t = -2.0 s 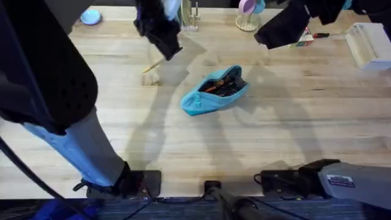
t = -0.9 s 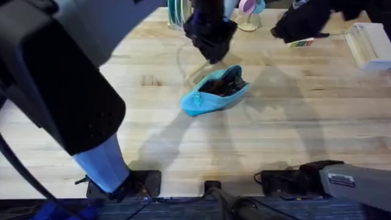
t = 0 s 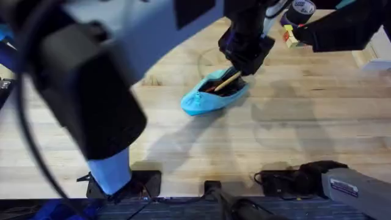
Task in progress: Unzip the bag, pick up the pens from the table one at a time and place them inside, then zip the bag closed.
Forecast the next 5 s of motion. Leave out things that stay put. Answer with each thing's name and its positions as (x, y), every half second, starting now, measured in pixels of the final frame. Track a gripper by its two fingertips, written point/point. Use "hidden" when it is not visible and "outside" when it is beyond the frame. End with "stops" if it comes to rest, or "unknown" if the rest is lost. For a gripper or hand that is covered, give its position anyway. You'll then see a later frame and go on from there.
yellow pen: (230, 80) (224, 89) (226, 88) (225, 88) (225, 89) (225, 89) (225, 89) (225, 89) (225, 89) (225, 89) hidden
robot's left gripper: (244, 70)/(244, 70) (223, 89)/(223, 89) (210, 81)/(233, 97) (190, 39)/(217, 57) (162, 31)/(186, 54) (150, 24)/(167, 50) (147, 24)/(165, 50) (152, 71)/(160, 104) (149, 71)/(156, 100) (136, 61)/(147, 89) (136, 61)/(147, 89)
robot's right gripper: (294, 26)/outside (293, 24)/outside (293, 24)/outside (287, 23)/outside (255, 38)/(271, 0) (232, 47)/(246, 20) (230, 46)/(244, 21) (225, 42)/(241, 17) (194, 76)/(213, 51) (186, 91)/(219, 73) (178, 95)/(213, 78)

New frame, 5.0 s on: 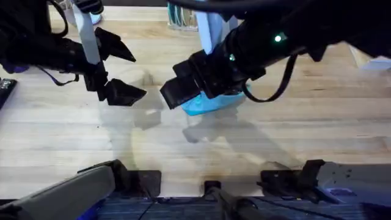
blue zippered pencil bag: (216, 92) (216, 92) (216, 92) (215, 93) (215, 93) (216, 93) (216, 93) (217, 92) (217, 90) (217, 85) (217, 80)
robot's right gripper: (178, 95)/(213, 78) (182, 87)/(219, 83) (181, 92)/(216, 93) (177, 98)/(208, 99) (186, 93)/(205, 95) (195, 91)/(200, 92) (195, 91)/(201, 91) (197, 90)/(200, 90) (198, 89)/(198, 89) (196, 78)/(196, 78) (196, 67)/(196, 67)

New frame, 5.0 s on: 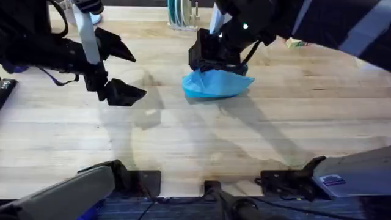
blue zippered pencil bag: (218, 80) (217, 80) (217, 80) (217, 80) (216, 80) (212, 79) stops
robot's left gripper: (136, 61)/(147, 89) (136, 61)/(147, 89) (146, 53)/(156, 83) (168, 63)/(173, 86) (191, 63)/(192, 86) (193, 64)/(194, 87) (193, 64)/(194, 87) (192, 68)/(193, 84) (192, 75)/(192, 75) (194, 74)/(194, 74) (196, 75)/(196, 76)
robot's right gripper: (196, 67)/(196, 67) (195, 67)/(195, 67) (195, 67)/(195, 67) (195, 67)/(195, 67) (194, 66)/(194, 66) (188, 65)/(188, 65) (184, 62)/(184, 62) (184, 62)/(184, 62) (187, 61)/(187, 61) (219, 61)/(219, 61) (250, 60)/(250, 60)

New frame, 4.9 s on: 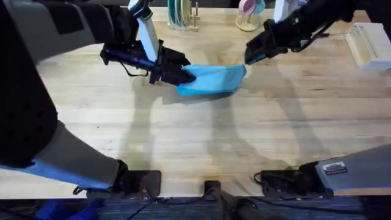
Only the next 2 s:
blue zippered pencil bag: (210, 79) (209, 80) (207, 82) (206, 84) (204, 86)
robot's left gripper: (196, 75)/(196, 75) (195, 76)/(195, 76) (195, 77)/(195, 77) (191, 76)/(192, 79) (191, 67)/(191, 90)
robot's right gripper: (248, 59)/(248, 59) (252, 66)/(252, 66) (251, 68)/(251, 68) (252, 48)/(278, 47) (245, 46)/(271, 42)

